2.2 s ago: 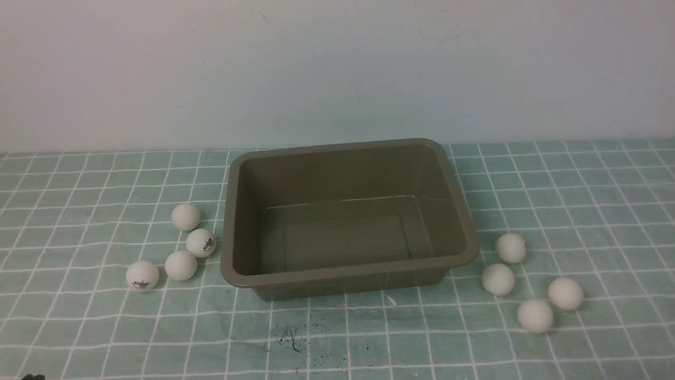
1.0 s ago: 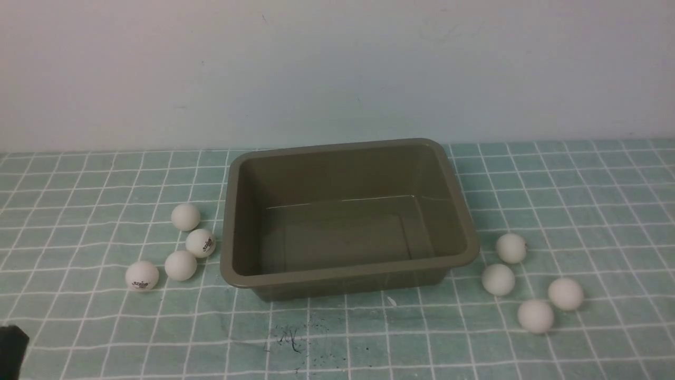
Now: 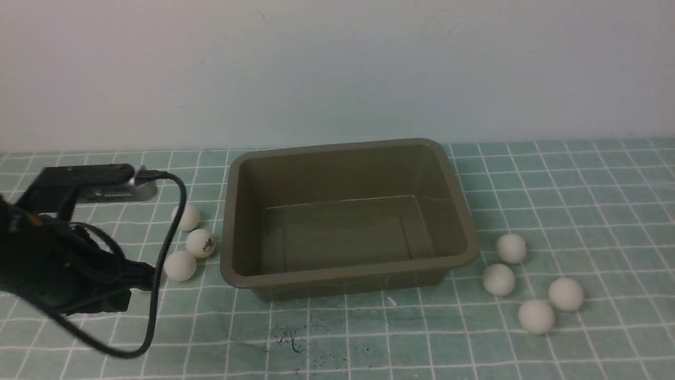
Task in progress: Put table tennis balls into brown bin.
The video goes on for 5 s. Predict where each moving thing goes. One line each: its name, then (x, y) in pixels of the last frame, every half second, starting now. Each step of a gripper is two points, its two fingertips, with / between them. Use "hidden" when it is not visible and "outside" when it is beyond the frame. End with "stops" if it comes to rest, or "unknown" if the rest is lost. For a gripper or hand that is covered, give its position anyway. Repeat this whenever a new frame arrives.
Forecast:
white table tennis ball: hidden (142, 275) (137, 277) (167, 231) (209, 209) (241, 224) (274, 239) (276, 245) (277, 253) (276, 241) (275, 230)
white table tennis ball: (180, 265) (180, 265) (191, 264) (203, 263) (206, 263) (205, 263) (205, 263) (228, 242) (260, 213) (341, 222) (416, 229)
white table tennis ball: (565, 293) (565, 293) (565, 293) (565, 293) (533, 270) (480, 230) (427, 191) (415, 211) (413, 211) (398, 213) (385, 214)
white table tennis ball: (536, 316) (536, 316) (536, 316) (536, 316) (536, 316) (536, 316) (536, 316) (536, 316) (536, 316) (482, 248) (430, 193)
robot's left gripper: (122, 301)/(122, 301) (122, 251)/(129, 252) (125, 270)/(164, 274) (120, 237)/(150, 238) (251, 225)/(283, 228) (137, 182)/(140, 182) (178, 256)/(205, 257) (182, 259)/(207, 260) (255, 206)/(279, 211) (191, 165)/(197, 165) (152, 206)/(178, 203)
robot's right gripper: outside outside outside outside (558, 288)/(606, 295) (546, 234)/(575, 238) (417, 158)/(453, 153) (616, 190)/(628, 188) (519, 298)/(556, 296) (511, 258)/(539, 257) (414, 157)/(452, 151)

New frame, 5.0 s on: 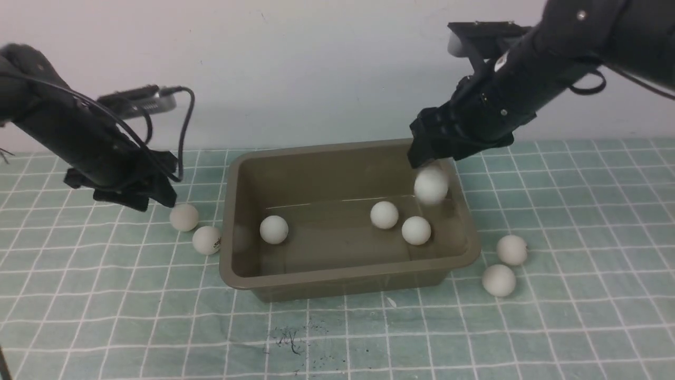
white table tennis ball: (274, 229) (277, 247) (277, 261) (281, 260) (299, 272) (296, 276) (312, 273) (316, 269) stops
white table tennis ball: (416, 230) (415, 220) (410, 219) (411, 225) (412, 217) (411, 197) stops
white table tennis ball: (185, 216) (194, 197) (238, 158) (294, 239) (279, 249) (281, 242) (281, 243) (272, 271) (278, 277) (285, 277) (287, 277)
white table tennis ball: (207, 240) (207, 240) (207, 240) (207, 240) (207, 240) (199, 241) (228, 152) (341, 201) (360, 206) stops
white table tennis ball: (384, 215) (386, 198) (369, 201) (358, 205) (365, 203) (378, 202) (378, 202) (368, 204) (387, 201) stops
white table tennis ball: (431, 186) (404, 264) (363, 267) (340, 265) (352, 252) (337, 254) (321, 248) (319, 239) (324, 235) (331, 238) (333, 240)
white table tennis ball: (512, 249) (512, 249) (512, 245) (502, 224) (402, 246) (362, 266) (352, 265) stops
white table tennis ball: (498, 280) (498, 280) (498, 280) (498, 280) (498, 280) (498, 280) (498, 280) (514, 249) (419, 221) (389, 222) (376, 224)
robot's left gripper: (151, 205)/(174, 202) (169, 212)/(191, 210) (241, 159)/(263, 163) (215, 146)/(230, 149) (142, 202)/(150, 201) (190, 246)/(220, 246) (211, 153)/(236, 154) (264, 157)/(284, 160) (119, 163)/(119, 163) (107, 223)/(107, 223) (110, 186)/(110, 186)
robot's right gripper: (415, 159)/(451, 153) (547, 145)/(577, 140) (497, 230)/(535, 235) (494, 205)/(521, 207) (395, 174)/(435, 167) (556, 171)/(587, 166) (495, 260)/(534, 260) (492, 258)/(519, 257) (407, 145)/(445, 139) (576, 1)/(577, 0) outside

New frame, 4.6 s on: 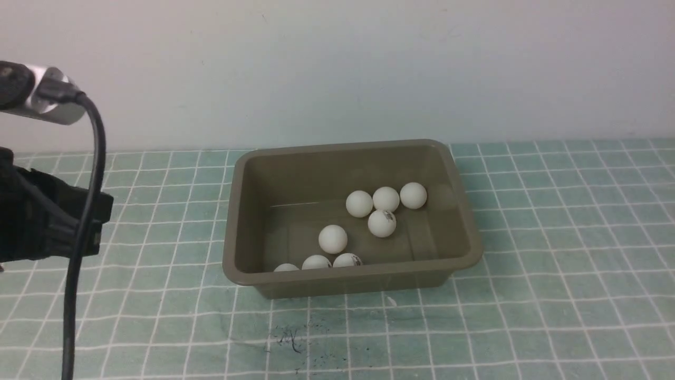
white table tennis ball: (382, 223) (374, 225) (366, 227) stops
robot's left gripper: (101, 207)/(101, 207) (91, 192)/(91, 192) outside outside outside outside stops

